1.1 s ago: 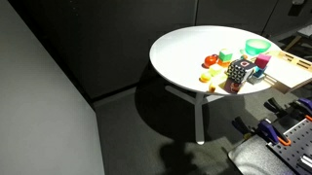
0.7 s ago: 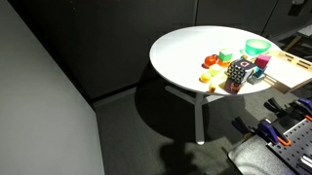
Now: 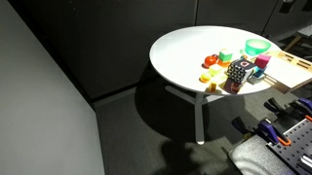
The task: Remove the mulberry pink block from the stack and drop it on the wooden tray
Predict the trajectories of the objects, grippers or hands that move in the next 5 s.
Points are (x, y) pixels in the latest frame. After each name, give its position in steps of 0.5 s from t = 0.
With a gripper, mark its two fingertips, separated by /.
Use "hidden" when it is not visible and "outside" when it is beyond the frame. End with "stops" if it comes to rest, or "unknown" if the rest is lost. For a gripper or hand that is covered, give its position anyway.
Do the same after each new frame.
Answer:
gripper: (307, 12)/(285, 14) outside/(279, 4) outside outside outside (310, 5)/(291, 10) (300, 19)/(285, 24) (286, 29)/(275, 35) (283, 38)/(272, 44) (281, 45)/(270, 51) (278, 50)/(267, 56)

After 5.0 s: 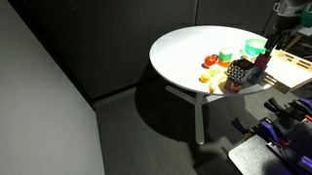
mulberry pink block: (262, 61) (262, 61) (262, 60) (262, 59) (265, 55) (273, 52) (268, 59) (262, 66) (261, 68) stops
gripper: (278, 50)/(267, 56) (276, 53)/(266, 59) (272, 57)/(266, 61) (272, 55)/(266, 59) (277, 51)/(269, 54) (286, 49)/(276, 52) (291, 45)/(274, 49) (288, 44)/(272, 48) (285, 38)/(268, 43) (296, 35)/(278, 41) (302, 33)/(283, 39)

